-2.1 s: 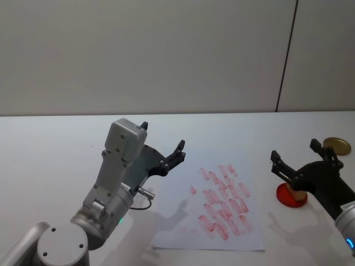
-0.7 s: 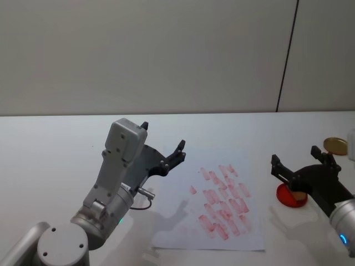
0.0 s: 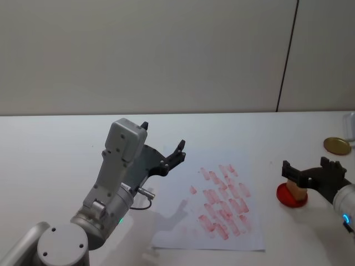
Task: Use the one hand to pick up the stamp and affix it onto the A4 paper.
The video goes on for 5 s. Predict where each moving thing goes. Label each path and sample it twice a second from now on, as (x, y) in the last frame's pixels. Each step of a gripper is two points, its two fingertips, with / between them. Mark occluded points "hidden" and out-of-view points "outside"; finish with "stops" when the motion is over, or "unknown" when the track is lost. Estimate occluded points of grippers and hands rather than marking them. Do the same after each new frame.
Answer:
wooden stamp: (297, 190) (297, 190) (295, 188) (295, 189) (293, 184) (285, 168) (271, 162) (245, 171) (220, 179) (211, 178) (206, 175)
robot's right gripper: (283, 166)/(319, 161) (284, 175)/(308, 172) (287, 182)/(295, 181) (289, 186)/(296, 185) (289, 188)/(296, 187) (281, 167)/(289, 165) (257, 151)/(264, 147) (220, 172)/(226, 168) (207, 180)/(213, 176) (206, 169)/(212, 165) (199, 170)/(205, 166)

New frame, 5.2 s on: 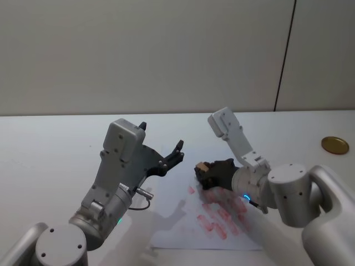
wooden stamp: (204, 174) (204, 175) (205, 176) (206, 177) (207, 176) (210, 154) (226, 150) (245, 150) (264, 155) (284, 176) (293, 184)
robot's right gripper: (197, 171)/(203, 167) (196, 174)/(202, 170) (198, 176)/(203, 172) (199, 179)/(205, 175) (200, 178)/(206, 174) (202, 151)/(208, 147) (209, 113)/(215, 109) (233, 121)/(240, 118) (259, 157)/(266, 154) (279, 173)/(287, 171) (283, 181)/(293, 178)

